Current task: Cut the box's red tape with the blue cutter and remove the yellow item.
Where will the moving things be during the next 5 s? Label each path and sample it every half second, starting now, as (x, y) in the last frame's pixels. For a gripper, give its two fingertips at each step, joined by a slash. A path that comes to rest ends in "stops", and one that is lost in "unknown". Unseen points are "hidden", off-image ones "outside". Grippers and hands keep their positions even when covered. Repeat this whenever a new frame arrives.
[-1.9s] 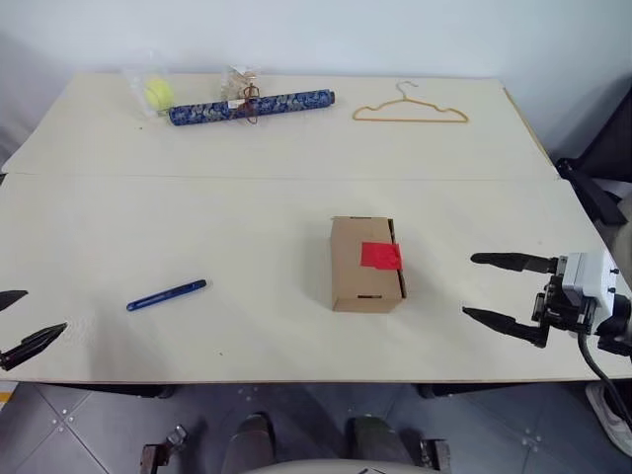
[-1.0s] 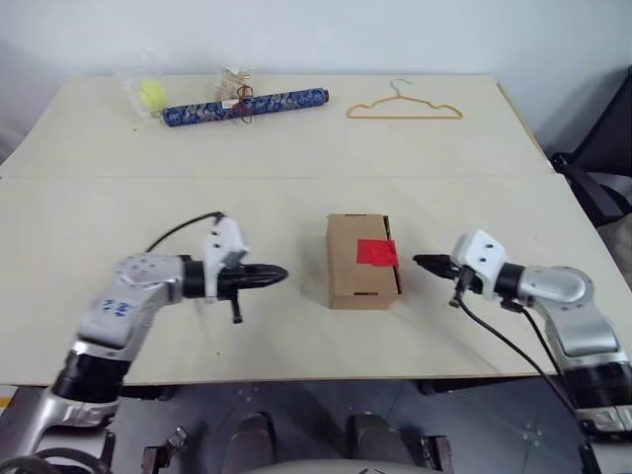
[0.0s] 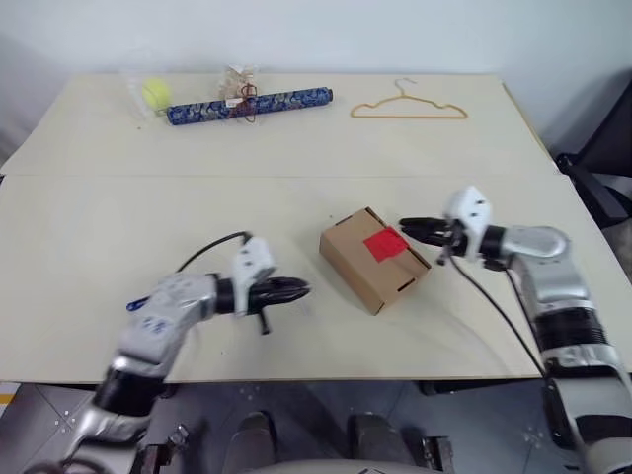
blue cutter: (166, 295) (160, 298) (161, 297) (163, 296) (164, 295) (201, 316) (275, 341) (317, 341) (342, 341) (344, 343) (357, 340)
left gripper: (308, 284)/(309, 290) (63, 295)/(95, 328) (104, 289)/(125, 322) (144, 282)/(155, 315) (159, 289)/(164, 305) (200, 312)/(199, 321) (274, 336)/(272, 345) (314, 338)/(312, 345) (340, 339)/(338, 346) (341, 339)/(339, 347) (349, 334)/(347, 343)
right gripper: (399, 221)/(401, 229) (411, 261)/(416, 320) (404, 263)/(409, 326) (397, 265)/(402, 333) (393, 260)/(396, 328) (386, 267)/(390, 334) (375, 301)/(383, 352) (363, 325)/(366, 347) (344, 339)/(345, 344) (360, 326)/(358, 341) (378, 322)/(371, 347)

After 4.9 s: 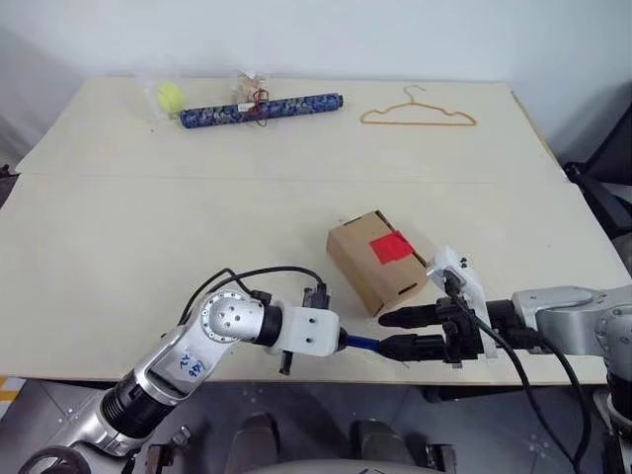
blue cutter: (354, 342) (373, 332) (379, 330) (383, 329) (428, 281) (453, 233) (423, 218) (414, 218) (419, 221) (424, 227) (428, 234)
left gripper: (347, 336)/(345, 345) (360, 325)/(358, 335) (364, 324)/(362, 334) (366, 324)/(364, 333) (345, 288)/(345, 295) (345, 251)/(346, 255) (355, 232)/(355, 236) (359, 229)/(360, 233) (362, 231)/(363, 235) (368, 232)/(369, 236) (375, 232)/(376, 237)
right gripper: (378, 320)/(374, 347) (376, 331)/(359, 349) (367, 327)/(359, 339) (360, 324)/(359, 331) (424, 278)/(422, 287) (462, 232)/(458, 242) (420, 213)/(416, 224) (409, 213)/(405, 223) (414, 216)/(410, 227) (419, 224)/(415, 234) (423, 232)/(419, 242)

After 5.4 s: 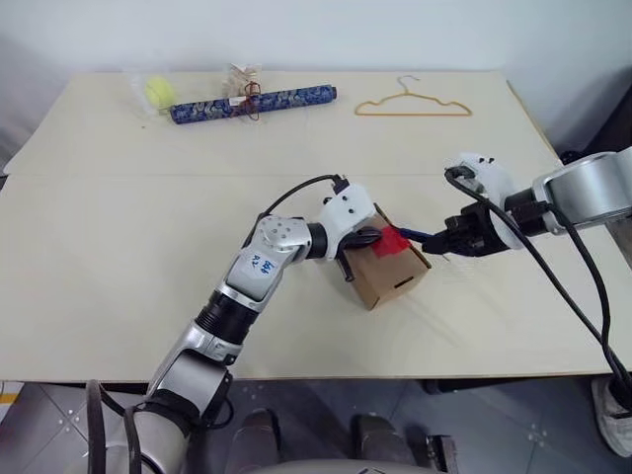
cardboard box with red tape: (376, 256) (376, 256) (376, 256) (376, 256) (376, 256) (376, 256) (375, 255) (374, 254) (374, 254) (367, 253) (360, 251)
blue cutter: (431, 239) (439, 251) (440, 252) (442, 252) (444, 256) (446, 261) (454, 268) (449, 269) (462, 262) (495, 292) (503, 315)
left gripper: (381, 232)/(381, 237) (382, 232)/(382, 237) (382, 232)/(382, 237) (381, 232)/(381, 237) (381, 233)/(381, 238) (381, 233)/(381, 238) (381, 232)/(381, 237) (380, 230)/(380, 235) (381, 230)/(381, 235) (346, 229)/(346, 233) (321, 236)/(322, 239)
right gripper: (427, 239)/(422, 249) (435, 255)/(430, 265) (435, 256)/(430, 267) (437, 256)/(432, 267) (440, 262)/(435, 273) (443, 268)/(438, 279) (451, 275)/(445, 287) (447, 277)/(441, 289) (456, 271)/(451, 281) (493, 275)/(480, 288) (475, 270)/(463, 283)

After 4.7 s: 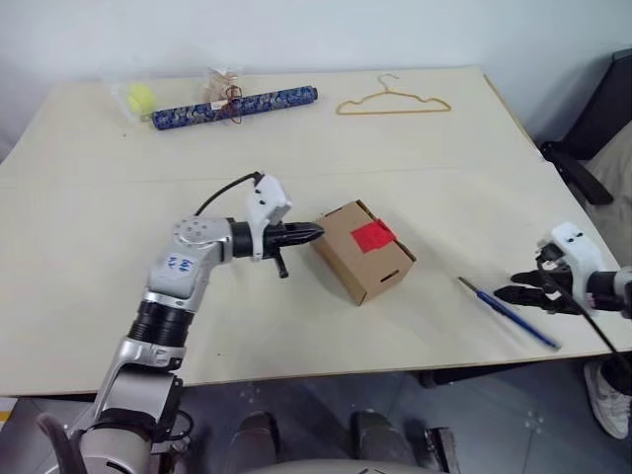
cardboard box with red tape: (361, 252) (358, 251) (355, 250) (334, 278) (327, 290) (326, 293) (327, 293) stops
blue cutter: (510, 313) (499, 316) (488, 319) (493, 319) (492, 320) (491, 322) (493, 323) stops
left gripper: (323, 228)/(324, 232) (320, 240)/(321, 244) (318, 253)/(319, 257) (298, 279)/(299, 283) (273, 292)/(273, 296) (309, 275)/(309, 278) (327, 269)/(327, 273) (330, 269)/(330, 273) (336, 270)/(336, 274) stops
right gripper: (510, 278)/(493, 293) (452, 265)/(443, 276) (394, 252)/(394, 258) (369, 281)/(369, 287) (387, 272)/(382, 288) (360, 269)/(358, 276) (353, 264)/(352, 269) (357, 278)/(356, 283) (362, 288)/(362, 294) (366, 291)/(366, 296) (366, 309)/(366, 314)

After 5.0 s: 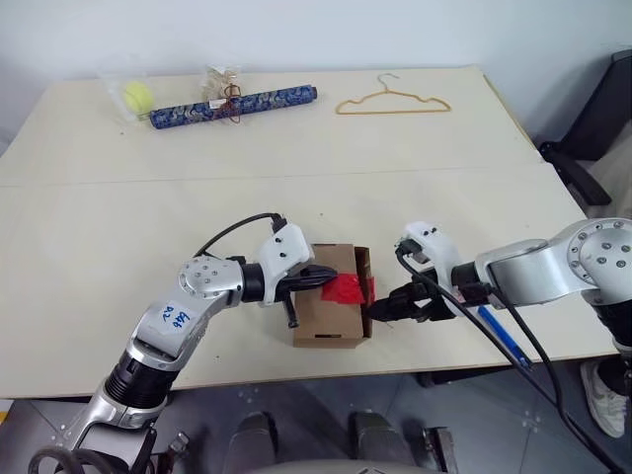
cardboard box with red tape: (331, 295) (330, 295) (333, 297) (334, 297) (334, 297) (335, 298) (336, 299) (337, 298) (335, 298) (333, 298) (348, 289)
right gripper: (366, 309)/(366, 314) (358, 308)/(358, 313) (371, 315)/(371, 320) (368, 303)/(368, 308) (360, 284)/(360, 289) (360, 287)/(360, 292) (360, 291)/(360, 295) (375, 280)/(375, 284) (378, 282)/(378, 286) (361, 295)/(361, 299) (370, 288)/(370, 292)

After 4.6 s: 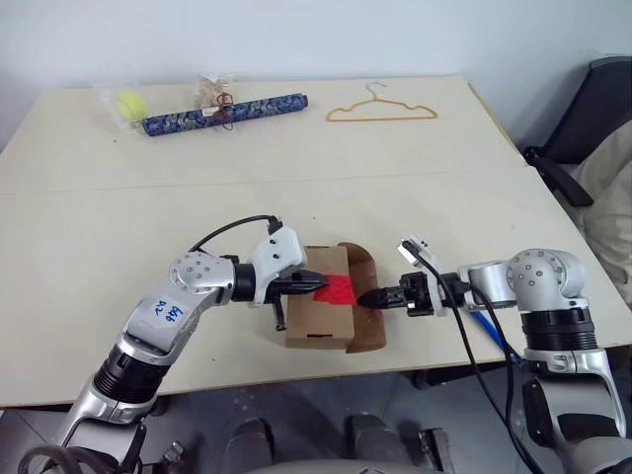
cardboard box with red tape: (333, 298) (351, 286) (370, 274) (388, 260) (391, 252) (397, 245) (398, 238) (394, 233) (387, 229) (386, 227) (396, 227)
blue cutter: (488, 328) (490, 327) (493, 327) (496, 327) (498, 326) (500, 327) (502, 328) (498, 326) stops
left gripper: (328, 278)/(328, 282) (335, 268)/(336, 273) (343, 258)/(344, 263) (351, 243)/(352, 247) (353, 244)/(354, 248) (358, 245)/(359, 249) (357, 249)/(358, 253) (350, 250)/(351, 254) (351, 236)/(352, 240) (385, 218)/(386, 223) (376, 221)/(377, 226)
right gripper: (357, 298)/(357, 302) (374, 286)/(374, 290) (391, 273)/(391, 278) (409, 257)/(409, 261) (409, 243)/(410, 247) (412, 230)/(413, 235) (408, 220)/(409, 225) (402, 214)/(403, 219) (397, 209)/(398, 214) (397, 206)/(398, 211) (416, 206)/(417, 211)

